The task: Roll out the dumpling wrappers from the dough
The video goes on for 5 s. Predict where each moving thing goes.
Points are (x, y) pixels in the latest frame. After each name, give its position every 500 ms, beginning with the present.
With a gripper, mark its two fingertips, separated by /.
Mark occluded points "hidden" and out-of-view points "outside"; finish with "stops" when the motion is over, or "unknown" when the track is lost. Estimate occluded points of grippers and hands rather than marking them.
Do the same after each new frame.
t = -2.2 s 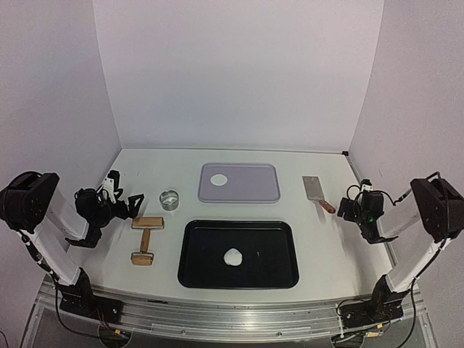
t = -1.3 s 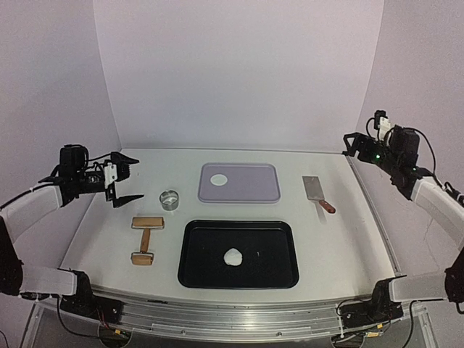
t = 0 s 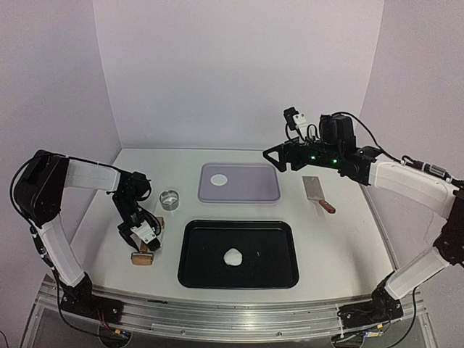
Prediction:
wooden double-ended roller: (146, 239) (157, 219) (170, 194) (179, 178) (185, 177) (189, 176) (188, 178) (189, 174) (193, 169) (196, 169) (208, 177)
robot's left gripper: (153, 239)/(139, 250) (148, 244)/(145, 246) (177, 188)/(176, 193) (189, 168)/(190, 173) (193, 169)/(194, 173) (190, 163)/(192, 179) (191, 176)/(191, 184) (191, 176)/(191, 181) (195, 169)/(195, 174) (198, 169)/(198, 174) (200, 169)/(200, 179)
robot's right gripper: (265, 154)/(284, 145) (253, 149)/(272, 141) (229, 138)/(246, 148) (193, 159)/(207, 169) (191, 163)/(196, 167) (192, 166)/(197, 170) (192, 165)/(197, 169) (193, 164)/(203, 171) (192, 160)/(204, 169) (198, 163)/(206, 169) (199, 165)/(204, 169)

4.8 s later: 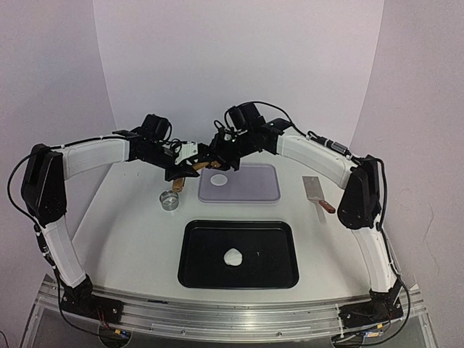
wooden double-ended roller: (196, 169) (221, 187) (246, 218) (248, 237) hidden hidden hidden hidden hidden hidden hidden
robot's left gripper: (199, 169)/(199, 174) (208, 158)/(206, 182) (208, 180)/(208, 195) (222, 214)/(221, 229) (227, 225)/(226, 229) stops
robot's right gripper: (198, 162)/(203, 166) (213, 185)/(219, 187) (252, 201)/(255, 193) (256, 240)/(255, 231) (249, 245)/(248, 236) (242, 258)/(241, 250) (244, 265)/(243, 257) (244, 269)/(242, 261) (241, 273)/(239, 264) (232, 249)/(230, 239) (233, 254)/(231, 246)

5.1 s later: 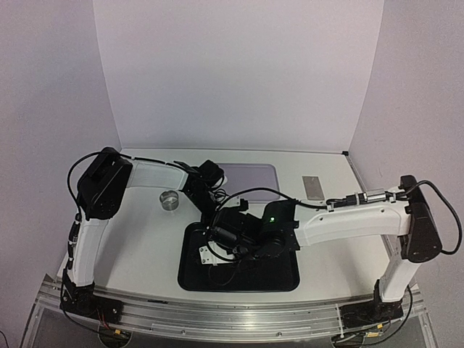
robot's right gripper: (233, 255)/(231, 247) (235, 255)/(233, 247) (237, 258)/(235, 249) (241, 264)/(239, 255) (241, 262)/(241, 253) (240, 259)/(239, 251) (241, 261)/(240, 253) (242, 263)/(241, 255) (240, 256)/(240, 248) (231, 244)/(230, 236) (235, 246)/(233, 237)

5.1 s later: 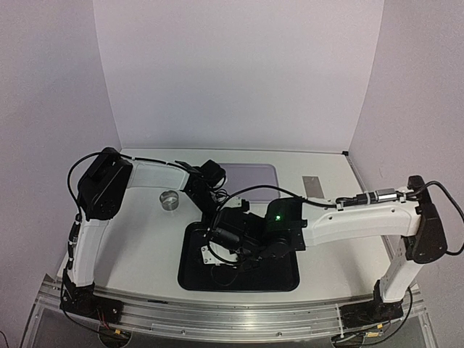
robot's right gripper: (237, 251)/(235, 243) (244, 265)/(242, 257) (245, 269)/(243, 261) (249, 272)/(248, 264) (245, 264)/(244, 256) (239, 249)/(238, 241) (242, 258)/(240, 249) (250, 268)/(247, 259) (249, 273)/(246, 265) stops

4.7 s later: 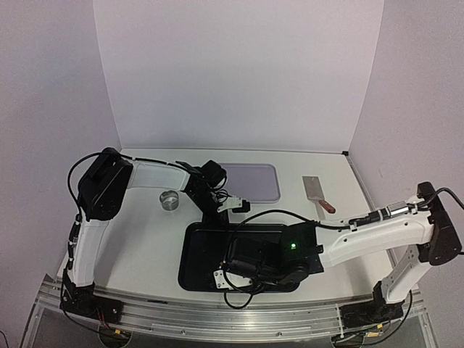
white dough lump: hidden hidden hidden (240, 268) hidden (240, 268) (239, 265) (233, 258) (229, 247) (230, 250) (230, 252)
robot's right gripper: (247, 275)/(245, 266) (252, 277)/(249, 269) (247, 271)/(245, 263) (243, 261)/(241, 253) (240, 253)/(239, 244) (268, 271)/(264, 262) (263, 276)/(260, 268) (250, 267)/(247, 259) (233, 255)/(229, 246) (234, 254)/(230, 246) (241, 259)/(237, 252)

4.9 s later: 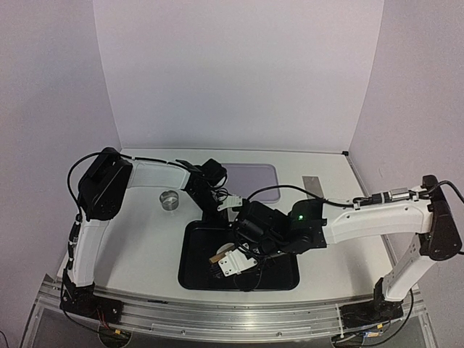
wooden double-ended roller: (233, 251) (231, 250) (230, 248) hidden hidden hidden (238, 254) (236, 250) (240, 257) (241, 258) (242, 261)
robot's right gripper: (243, 260)/(239, 252) (242, 259)/(237, 252) (236, 255)/(232, 247) (239, 255)/(235, 248) (244, 259)/(240, 251) (248, 261)/(244, 254) (249, 262)/(245, 255) (244, 258)/(241, 251) (242, 256)/(238, 249) (247, 263)/(244, 255) (249, 268)/(246, 261)

